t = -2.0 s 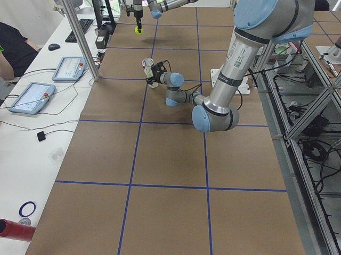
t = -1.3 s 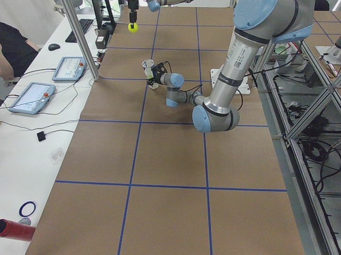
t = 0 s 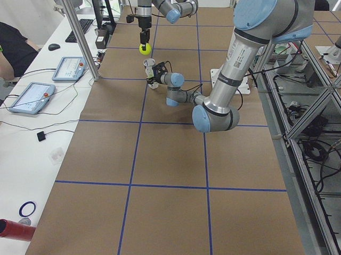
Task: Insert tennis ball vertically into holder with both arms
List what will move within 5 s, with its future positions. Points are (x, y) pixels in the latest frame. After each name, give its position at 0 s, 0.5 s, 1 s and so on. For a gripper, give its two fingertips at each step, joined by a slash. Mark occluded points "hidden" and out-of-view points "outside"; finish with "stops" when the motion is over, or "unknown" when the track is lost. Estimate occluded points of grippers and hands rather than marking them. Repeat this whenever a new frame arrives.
yellow tennis ball: (145, 49) (148, 55) (149, 58) (149, 60) (149, 62) (149, 62) (150, 68) (151, 75) (153, 83) stops
robot's right gripper: (144, 51)/(146, 49) (147, 58)/(149, 55) (149, 61)/(151, 57) (147, 59)/(149, 55) (145, 58)/(149, 53) (145, 56)/(146, 55) (148, 61)/(148, 61) (146, 58)/(146, 57) (140, 49)/(144, 46) (138, 45)/(142, 42) (137, 42)/(141, 39)

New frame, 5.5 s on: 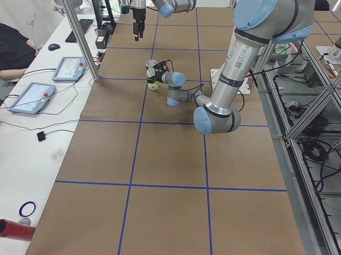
robot's left gripper: (148, 78)/(158, 73) (148, 79)/(158, 74) (149, 81)/(159, 76) (153, 84)/(162, 78) (161, 84)/(171, 78) (171, 86)/(182, 80) (161, 88)/(172, 82) (147, 106)/(156, 97) (136, 125)/(143, 113) (130, 142)/(139, 128) (132, 164)/(141, 148)
robot's right gripper: (137, 42)/(141, 39) (137, 42)/(141, 39) (137, 42)/(141, 39) (136, 41)/(140, 38) (136, 38)/(140, 36) (141, 30)/(144, 28) (144, 20)/(146, 18) (149, 19)/(149, 15) (154, 16)/(153, 12) (161, 13)/(159, 8) (162, 11)/(161, 6)

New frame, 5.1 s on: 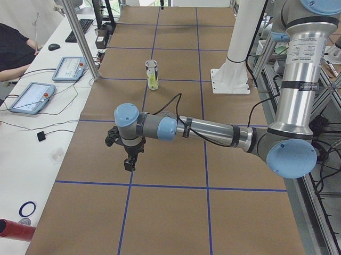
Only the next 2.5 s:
robot's left gripper: (134, 169)/(142, 153) (139, 179)/(146, 162) (141, 179)/(146, 161) stops
robot's right gripper: (163, 10)/(161, 6) (166, 7)/(165, 3) (167, 4)/(167, 0) (169, 4)/(169, 0) stops

